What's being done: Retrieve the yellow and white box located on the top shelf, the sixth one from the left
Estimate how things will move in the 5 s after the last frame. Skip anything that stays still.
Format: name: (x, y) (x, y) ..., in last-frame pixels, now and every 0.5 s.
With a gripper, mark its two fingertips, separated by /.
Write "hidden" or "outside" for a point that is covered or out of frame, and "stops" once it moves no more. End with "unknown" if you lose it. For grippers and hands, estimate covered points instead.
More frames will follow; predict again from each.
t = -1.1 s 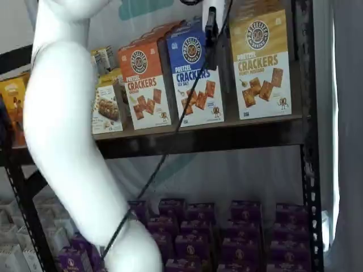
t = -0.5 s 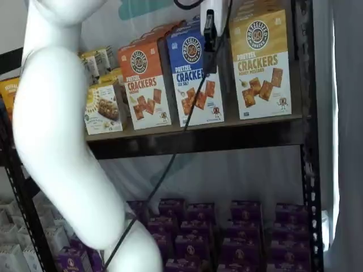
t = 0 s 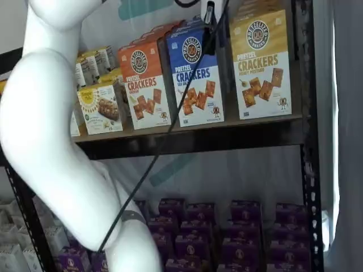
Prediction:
black two-finger gripper: (209, 54)/(213, 50) (220, 42)/(224, 45) (230, 40)/(235, 44) (237, 39)/(241, 43) (240, 38)/(245, 43) (242, 38)/(247, 43) (242, 41)/(247, 44) (241, 42)/(246, 42) (242, 42)/(246, 41) (243, 41)/(246, 40) (244, 39)/(247, 39)

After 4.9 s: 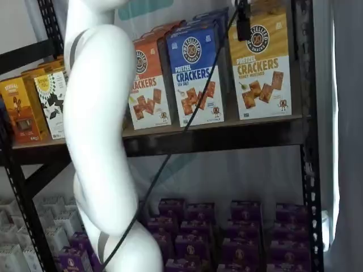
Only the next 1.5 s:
yellow and white pretzel crackers box: (261, 68) (260, 67) (255, 68) (240, 76)
black two-finger gripper: (244, 40)/(247, 40) (243, 38)/(246, 38) (237, 37)/(240, 37) (222, 42)/(226, 42)

